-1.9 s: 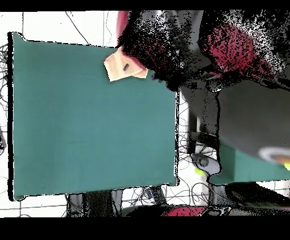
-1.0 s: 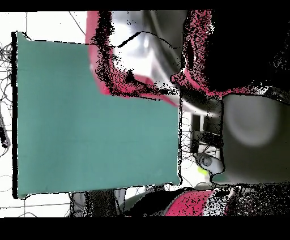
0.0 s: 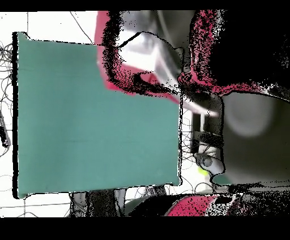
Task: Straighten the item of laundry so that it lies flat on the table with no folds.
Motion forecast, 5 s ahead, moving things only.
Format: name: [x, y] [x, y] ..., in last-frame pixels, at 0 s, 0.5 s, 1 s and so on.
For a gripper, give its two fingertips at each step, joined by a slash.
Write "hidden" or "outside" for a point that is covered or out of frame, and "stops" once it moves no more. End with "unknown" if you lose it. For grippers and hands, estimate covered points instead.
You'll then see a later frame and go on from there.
gripper: [253, 73]/[253, 73] [268, 78]/[268, 78] [277, 83]/[277, 83] [279, 91]/[279, 91] [276, 97]/[276, 97] [277, 95]/[277, 95] [274, 87]/[274, 87] [242, 69]/[242, 69] [231, 64]/[231, 64] [227, 60]/[227, 60] [216, 51]/[216, 51]

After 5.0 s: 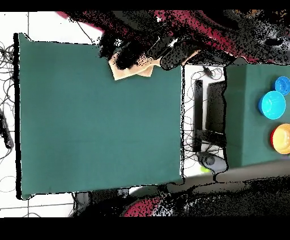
gripper: [216, 50]/[216, 50] [220, 52]/[220, 52] [234, 19]/[234, 19] [235, 10]/[235, 10] [236, 9]/[236, 9] [237, 18]/[237, 18] [231, 17]/[231, 17] [229, 48]/[229, 48] [227, 47]/[227, 47] [228, 28]/[228, 28] [227, 19]/[227, 19]

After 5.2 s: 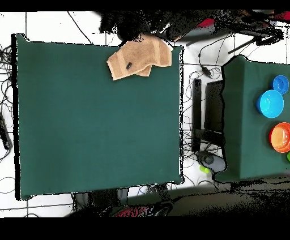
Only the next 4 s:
gripper: [227, 19]/[227, 19] [226, 19]/[226, 19] [225, 19]/[225, 19] [223, 18]/[223, 18] [220, 17]/[220, 17] [217, 16]/[217, 16] stops

